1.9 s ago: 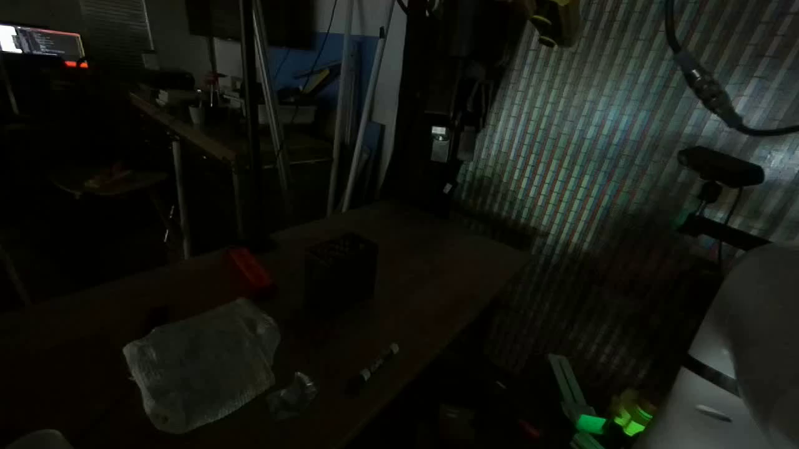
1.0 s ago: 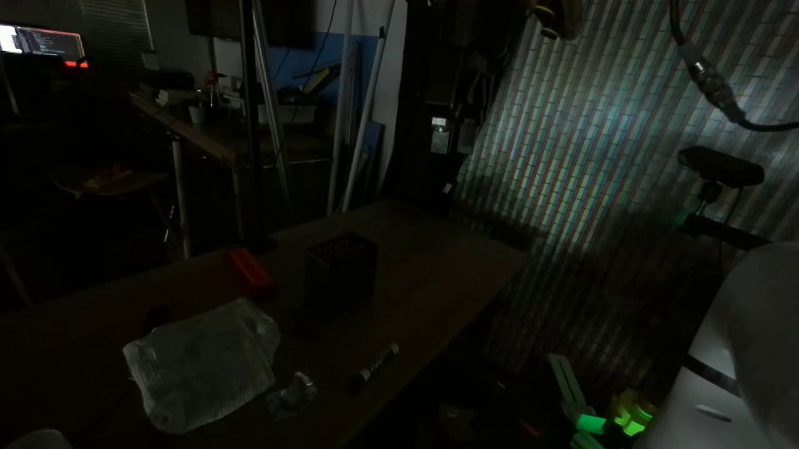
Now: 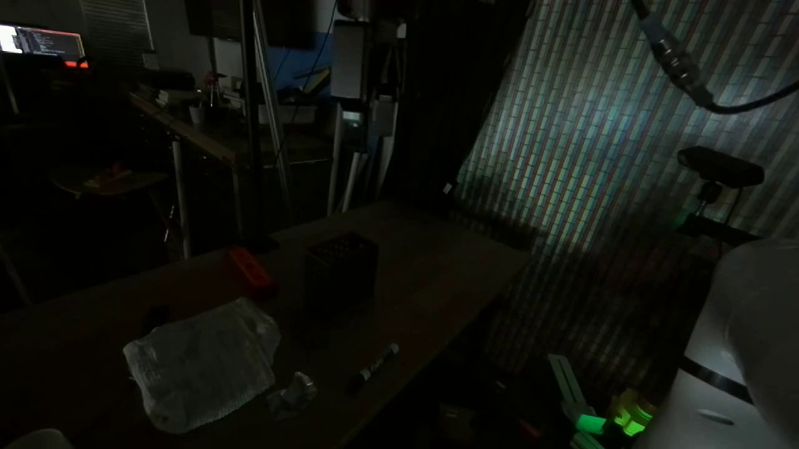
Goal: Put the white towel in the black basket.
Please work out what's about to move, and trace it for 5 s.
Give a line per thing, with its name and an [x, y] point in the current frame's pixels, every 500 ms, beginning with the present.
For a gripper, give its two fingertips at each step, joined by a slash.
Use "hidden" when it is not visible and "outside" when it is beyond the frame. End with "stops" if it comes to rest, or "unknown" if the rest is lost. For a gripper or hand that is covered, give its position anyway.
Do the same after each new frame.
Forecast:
white towel: [204, 363] [204, 363] [204, 363] [204, 363] [202, 366] [200, 369] [205, 366] [220, 351] [235, 337] [274, 298] [312, 260]
gripper: [384, 134]/[360, 150] [284, 114]/[265, 140] [242, 170]/[227, 197] [229, 231]/[216, 260] [225, 274]/[210, 304] [220, 334]/[203, 370] [215, 355]/[202, 383] [213, 346]/[210, 352] [236, 311]/[232, 315] [273, 230]/[269, 233] [323, 200]/[319, 202]

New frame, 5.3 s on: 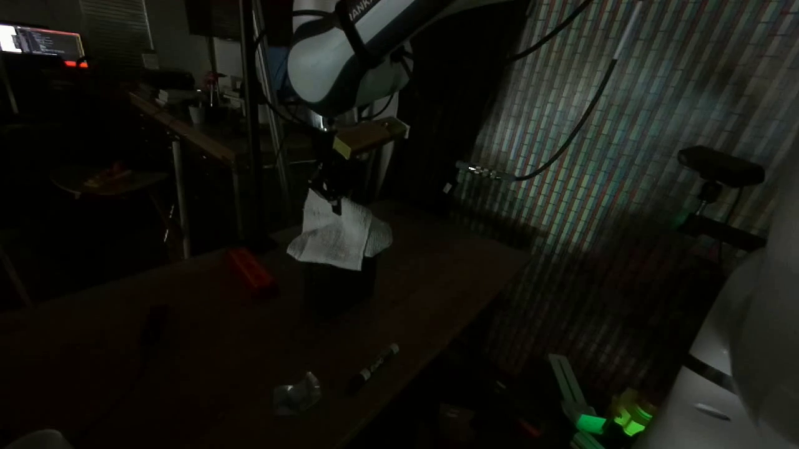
white towel: [338, 234] [335, 246] [331, 257] [331, 259] [335, 266] [334, 270] [332, 270] [332, 268] [332, 272] [336, 273] [339, 274]
black basket: [341, 273] [340, 275] [340, 277] [340, 279] [344, 286] [342, 296] [341, 299] [341, 299] [341, 299] [346, 300] [350, 301]
gripper: [343, 210]/[339, 212] [343, 237]/[339, 240] [336, 257]/[331, 259] [333, 269]/[328, 271] [345, 273]/[333, 277] [352, 250]/[322, 268] [347, 226]/[325, 243] [343, 235]/[339, 238] [339, 257]/[339, 258] [356, 295]/[356, 296] [360, 304]/[359, 304]

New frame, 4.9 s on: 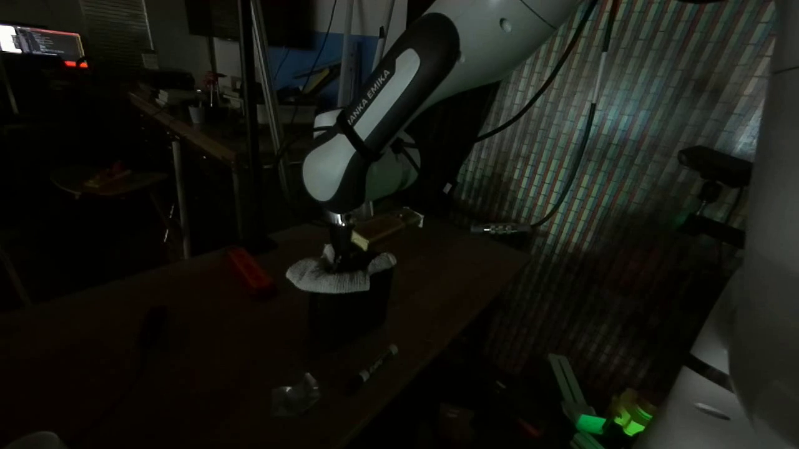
white towel: [340, 273] [337, 280] [338, 277] [338, 277] [338, 277] [338, 278] [338, 279] [338, 283] [336, 288] [332, 292] [323, 289]
black basket: [350, 301] [350, 306] [350, 306] [350, 306] [350, 306] [350, 306] [350, 306] [351, 310] [352, 320] [349, 325] [342, 319]
gripper: [360, 304]/[360, 304] [357, 302]/[357, 302] [363, 250]/[362, 250] [353, 235]/[353, 236] [336, 236]/[336, 236] [331, 244]/[331, 244] [354, 265]/[354, 265] [360, 281]/[360, 281] [357, 299]/[356, 299] [355, 322]/[355, 322] [346, 319]/[346, 320]

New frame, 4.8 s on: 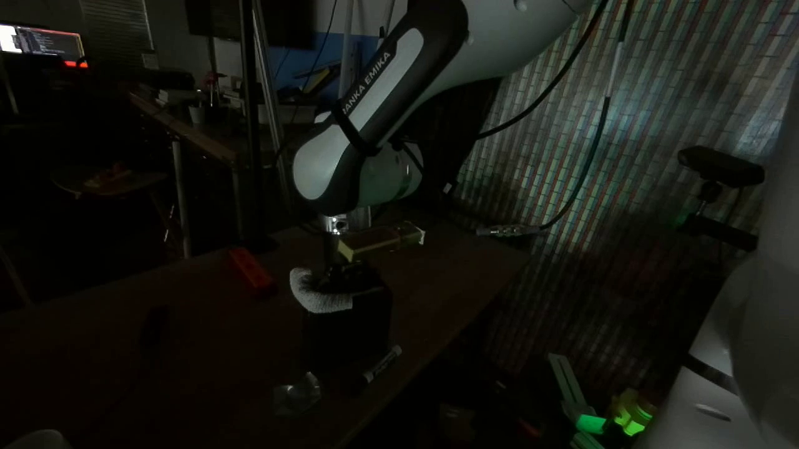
white towel: [328, 292] [315, 285] [313, 282] [313, 281] [313, 281] [313, 281] [316, 281] stops
black basket: [347, 324] [335, 311] [331, 303] stops
gripper: [352, 323]/[351, 324] [339, 301]/[339, 301] [339, 283]/[339, 283] [339, 269]/[339, 270] [338, 233]/[338, 234] [292, 256]/[292, 256] [271, 284]/[271, 284] [279, 303]/[278, 303] [284, 307]/[284, 307] [292, 298]/[292, 298] [290, 291]/[290, 292]

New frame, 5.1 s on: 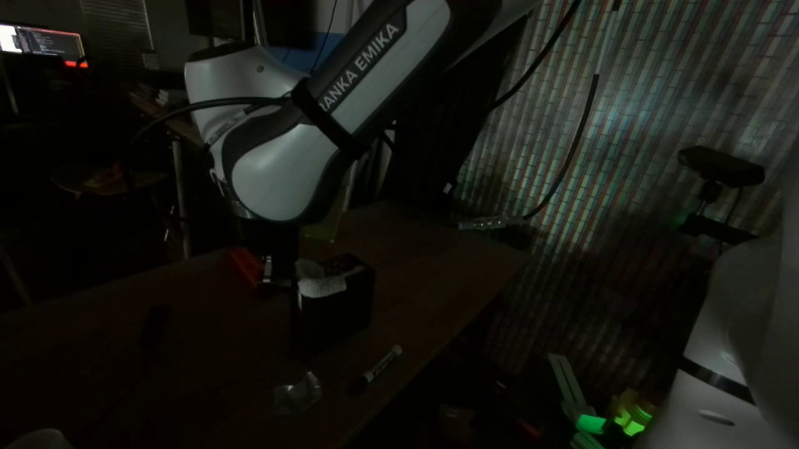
white towel: [321, 279] [325, 273] [329, 272] [331, 274] [333, 278] [334, 281] [335, 282] hidden hidden hidden [336, 288]
gripper: [290, 289]/[290, 290] [302, 264]/[302, 264] [316, 262]/[316, 262] [333, 268]/[333, 268] [341, 278]/[341, 279] [337, 289]/[337, 290] [335, 291]/[335, 291] [336, 301]/[336, 302] [338, 313]/[338, 313] [339, 311]/[338, 311] [347, 279]/[346, 280]

